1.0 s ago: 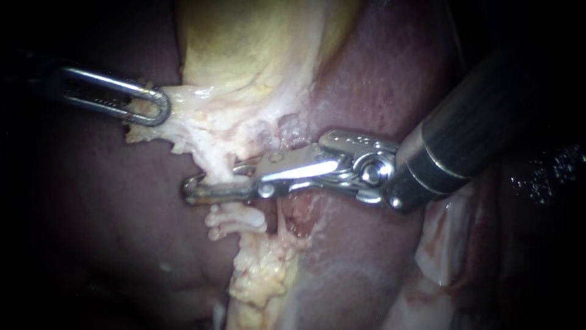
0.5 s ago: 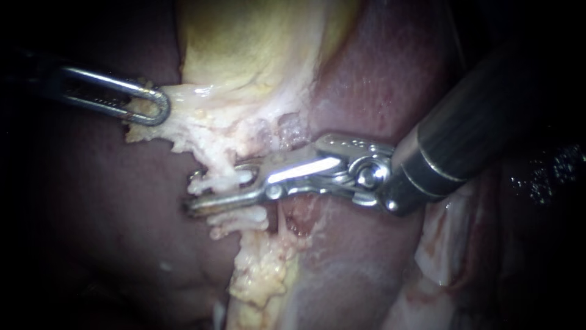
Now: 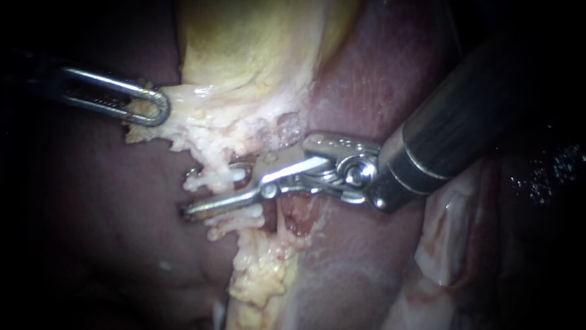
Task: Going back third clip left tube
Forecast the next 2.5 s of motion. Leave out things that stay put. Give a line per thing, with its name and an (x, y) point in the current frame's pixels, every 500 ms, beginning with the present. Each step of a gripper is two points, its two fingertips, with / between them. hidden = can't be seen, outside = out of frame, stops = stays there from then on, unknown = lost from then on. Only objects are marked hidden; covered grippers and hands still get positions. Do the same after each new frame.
white surgical clip: (215, 179) (212, 171) (213, 174) (214, 175) (228, 177) (241, 178)
gallbladder with pale tissue: (252, 69) (252, 69) (252, 69) (252, 69) (259, 71) (266, 73)
pale duct tube: (225, 192) (223, 187) (225, 191) (227, 192) (237, 195) (248, 197)
left gripper: (169, 110)/(167, 105) (169, 110)/(167, 105) (168, 110)/(166, 105) (168, 110)/(166, 105) (187, 117)/(184, 112) (205, 125)/(202, 120)
right gripper: (188, 174)/(183, 214) (201, 164)/(200, 204) (233, 160)/(232, 210) (324, 159)/(331, 218) (342, 159)/(349, 220) (359, 159)/(368, 221)

